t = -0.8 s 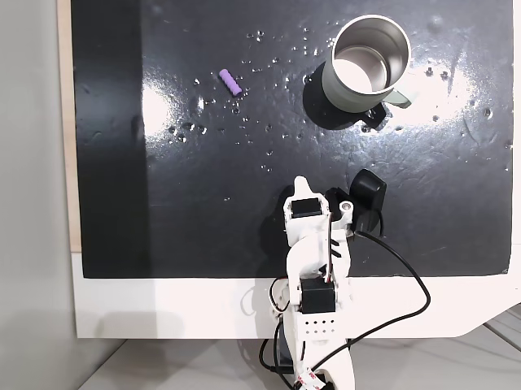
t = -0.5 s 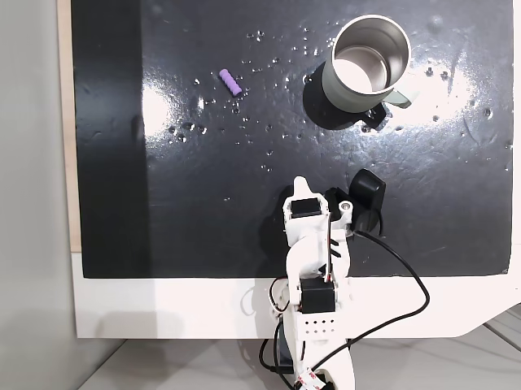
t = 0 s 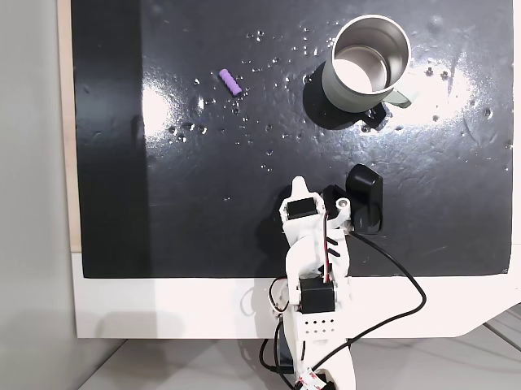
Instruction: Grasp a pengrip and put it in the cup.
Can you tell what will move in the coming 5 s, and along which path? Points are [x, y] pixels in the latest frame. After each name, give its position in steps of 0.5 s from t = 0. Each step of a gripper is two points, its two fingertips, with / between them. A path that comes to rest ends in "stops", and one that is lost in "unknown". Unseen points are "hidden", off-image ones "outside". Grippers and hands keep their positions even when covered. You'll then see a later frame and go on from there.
gripper: [307, 179]/[307, 179] [282, 137]/[282, 136] [236, 99]/[236, 99] [230, 88]/[216, 98] [240, 80]/[216, 102] [241, 81]/[217, 103] [238, 73]/[229, 82] [248, 80]/[247, 81] [313, 41]/[311, 41] [397, 16]/[396, 16] [401, 20]/[387, 17]

